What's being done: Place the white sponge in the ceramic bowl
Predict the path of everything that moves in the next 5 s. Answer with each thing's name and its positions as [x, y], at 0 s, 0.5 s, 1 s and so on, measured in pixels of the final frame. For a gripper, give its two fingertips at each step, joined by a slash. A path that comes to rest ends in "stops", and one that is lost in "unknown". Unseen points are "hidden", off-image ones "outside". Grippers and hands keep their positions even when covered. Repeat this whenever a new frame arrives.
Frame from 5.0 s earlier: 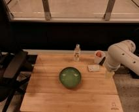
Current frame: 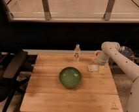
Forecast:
white sponge: [94, 68] [93, 68] [93, 67] [92, 67] [92, 67] [92, 66] [91, 66] [91, 66] [91, 66] stops
robot's right gripper: [98, 74]/[93, 63] [96, 74]/[91, 63] [95, 75]/[91, 64] [94, 75]/[90, 64] [94, 76]/[89, 65] [93, 76]/[89, 65] [93, 76]/[89, 65] [92, 75]/[89, 65] [91, 72]/[90, 68] [91, 70]/[91, 69] [86, 67]/[85, 66]

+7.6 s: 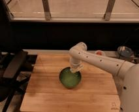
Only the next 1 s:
white sponge: [77, 69] [74, 71] [71, 72]
robot's right gripper: [73, 71]/[72, 70] [71, 77]/[66, 70] [71, 81]/[63, 70]

